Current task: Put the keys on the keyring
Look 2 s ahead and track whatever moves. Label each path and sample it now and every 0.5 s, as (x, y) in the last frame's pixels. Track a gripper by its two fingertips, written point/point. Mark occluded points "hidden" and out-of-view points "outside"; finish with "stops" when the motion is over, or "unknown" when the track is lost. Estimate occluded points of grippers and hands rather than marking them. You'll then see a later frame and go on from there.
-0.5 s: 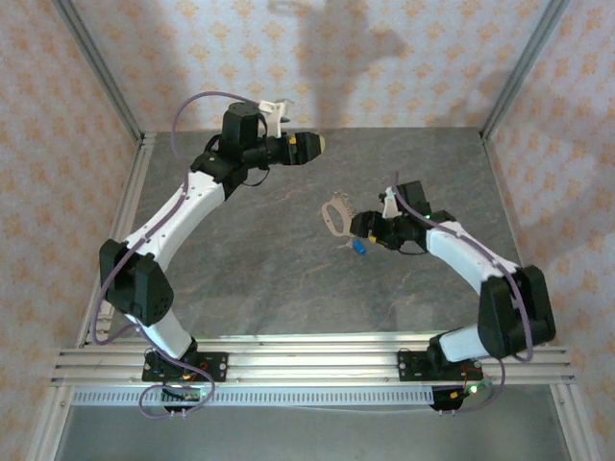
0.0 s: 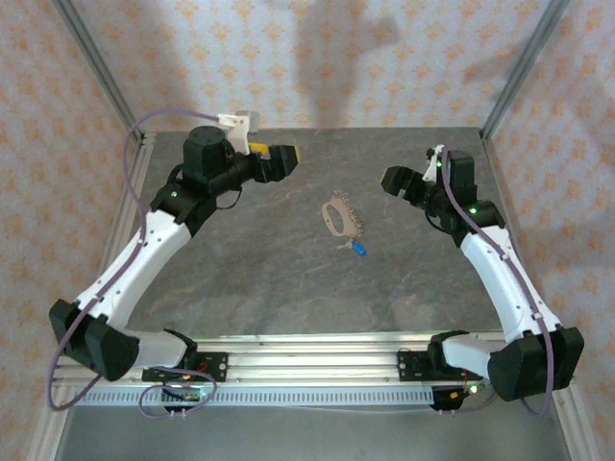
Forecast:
robot's left gripper: (266, 146)/(296, 148) (200, 181)/(238, 175) (162, 200)/(199, 190) (180, 225)/(214, 220) (188, 215)/(221, 213)
robot's right gripper: (388, 177)/(415, 188) (431, 185)/(464, 203) (443, 198)/(474, 216) (429, 215)/(460, 228) (418, 211)/(450, 220)

